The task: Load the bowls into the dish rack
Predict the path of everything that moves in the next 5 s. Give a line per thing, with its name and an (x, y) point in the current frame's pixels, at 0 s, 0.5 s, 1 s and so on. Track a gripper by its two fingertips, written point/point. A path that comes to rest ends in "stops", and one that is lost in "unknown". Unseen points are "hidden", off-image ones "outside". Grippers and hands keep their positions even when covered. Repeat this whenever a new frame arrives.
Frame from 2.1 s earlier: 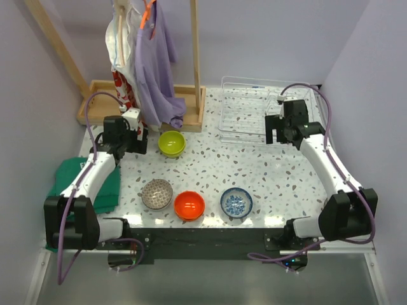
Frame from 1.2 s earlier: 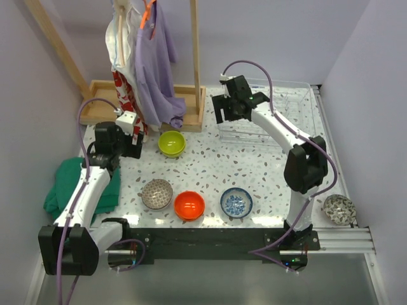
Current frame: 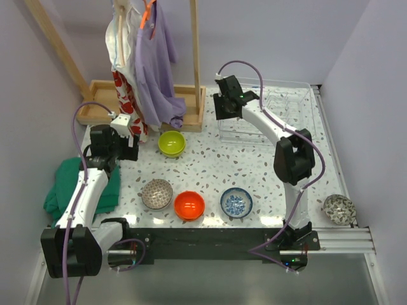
white wire dish rack: (268, 114) (268, 114) (267, 111) (262, 121) (256, 123) (247, 123) (255, 121) (256, 121) stops
robot's left gripper: (117, 145)/(137, 149) (117, 145)/(138, 149) (118, 146)/(138, 150) (124, 146)/(142, 151) (132, 145)/(149, 153) (135, 146)/(151, 155) (140, 147)/(154, 159) (145, 154)/(157, 168) stops
robot's right gripper: (218, 117)/(224, 116) (217, 119)/(221, 118) (227, 126)/(227, 126) (240, 154)/(240, 154) (253, 164)/(253, 163) (267, 158)/(267, 158) (279, 154)/(279, 153) (281, 150)/(287, 132) (262, 196)/(259, 177) (253, 210)/(244, 193) (252, 214)/(242, 201)

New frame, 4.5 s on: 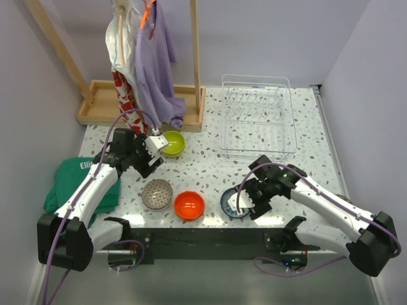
blue and white floral bowl: (237, 203) (237, 203) (235, 199) (231, 188) (229, 146) (235, 126) (242, 119) (246, 121) (247, 126) (246, 130) (247, 133)
robot's left gripper: (145, 153)/(155, 169) (144, 153)/(155, 169) (144, 152)/(155, 168) (148, 151)/(158, 167) (158, 148)/(166, 166) (171, 138)/(178, 157) (183, 136)/(190, 154) (199, 122)/(206, 140) (207, 119)/(215, 136) (213, 117)/(221, 134) (214, 118)/(222, 135)
robot's right gripper: (253, 210)/(243, 194) (252, 214)/(243, 202) (245, 211)/(243, 208) (237, 200)/(237, 199) (229, 153)/(229, 153) (235, 128)/(235, 128) (243, 116)/(243, 116) (249, 115)/(249, 115) (251, 119)/(251, 119) (250, 123)/(250, 123) (251, 125)/(251, 125)

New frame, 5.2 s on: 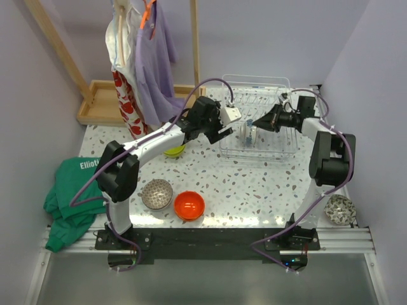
blue and white floral bowl: (248, 133) (258, 134) (272, 142) (275, 146) stops
pink bowl with patterned interior: (339, 210) (339, 210) (339, 210) hidden hidden (339, 210) (339, 210) hidden hidden hidden (341, 161)
robot's left gripper: (214, 118)/(222, 135) (214, 118)/(222, 135) (214, 117)/(222, 134) (210, 113)/(218, 131) (182, 125)/(190, 145) (177, 133)/(184, 153) (179, 133)/(186, 152) (179, 134)/(187, 153) (181, 132)/(189, 150) (181, 132)/(189, 150) (185, 129)/(192, 147)
robot's right gripper: (253, 124)/(253, 124) (266, 125)/(268, 128) (274, 126)/(279, 128) (267, 132)/(270, 132) (263, 135)/(271, 131) (278, 148)/(290, 142) (304, 188)/(317, 185) (313, 202)/(326, 200) (318, 207)/(329, 205) (325, 206)/(325, 206) (333, 156)/(333, 156)

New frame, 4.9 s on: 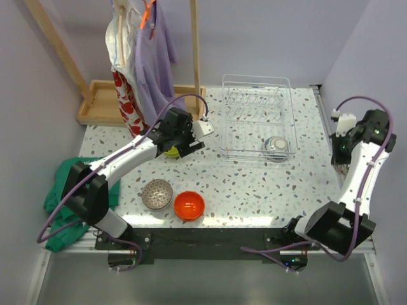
pink bowl with patterned interior: (347, 165) (290, 128) (267, 122) (260, 128) (256, 136) (259, 140) (270, 144) (273, 146) (273, 146) (274, 146) (279, 147)
robot's left gripper: (184, 130)/(191, 148) (203, 121)/(210, 139) (211, 112)/(220, 129) (217, 110)/(225, 127) (220, 109)/(228, 125) (224, 113)/(231, 129) (226, 113)/(233, 129) (224, 117)/(232, 133) stops
robot's right gripper: (333, 162)/(334, 162) (287, 120)/(287, 120) (264, 117)/(264, 117) (256, 125)/(256, 125) (255, 132)/(255, 132) (258, 138)/(259, 138) (280, 139)/(284, 141) (278, 136)/(279, 136) (270, 137)/(271, 137) (270, 138)/(270, 138) (277, 138)/(277, 138)

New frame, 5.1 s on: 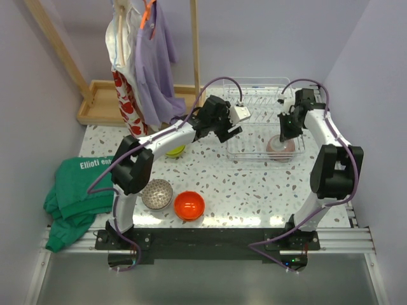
robot's left gripper: (224, 118)/(232, 135) (224, 118)/(231, 134) (223, 117)/(230, 134) (222, 118)/(229, 134) (221, 117)/(229, 134) (221, 114)/(229, 131) (193, 110)/(202, 133) (144, 148)/(154, 169) (128, 172)/(139, 191) (124, 169)/(136, 188) (120, 165)/(133, 183)
robot's right gripper: (282, 140)/(282, 140) (283, 140)/(283, 140) (291, 138)/(291, 138) (289, 139)/(289, 139) (286, 142)/(286, 142) (284, 139)/(288, 139) (260, 135)/(270, 127) (213, 170)/(214, 157) (196, 209)/(193, 196) (192, 220)/(188, 209) (192, 223)/(189, 215)

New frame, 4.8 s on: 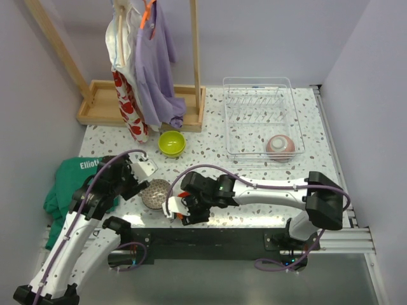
orange bowl: (189, 205) (188, 204) (186, 173) (224, 139) (236, 128) (237, 127) (238, 130) (251, 128) (254, 127) (243, 126) (237, 127)
robot's left gripper: (120, 165)/(134, 184) (120, 165)/(133, 183) (124, 153)/(137, 172) (164, 135)/(170, 151) (193, 137)/(197, 152) (196, 127)/(202, 143) (199, 126)/(204, 141) (201, 127)/(206, 143) (202, 129)/(207, 145) stops
robot's right gripper: (192, 223)/(189, 214) (191, 219)/(191, 217) (183, 190)/(183, 190) (223, 140)/(223, 140) (236, 122)/(236, 122) (238, 121)/(238, 121) (238, 126)/(238, 126) (249, 128)/(250, 130) (254, 125)/(254, 125) (243, 117)/(243, 117) (239, 123)/(239, 123)

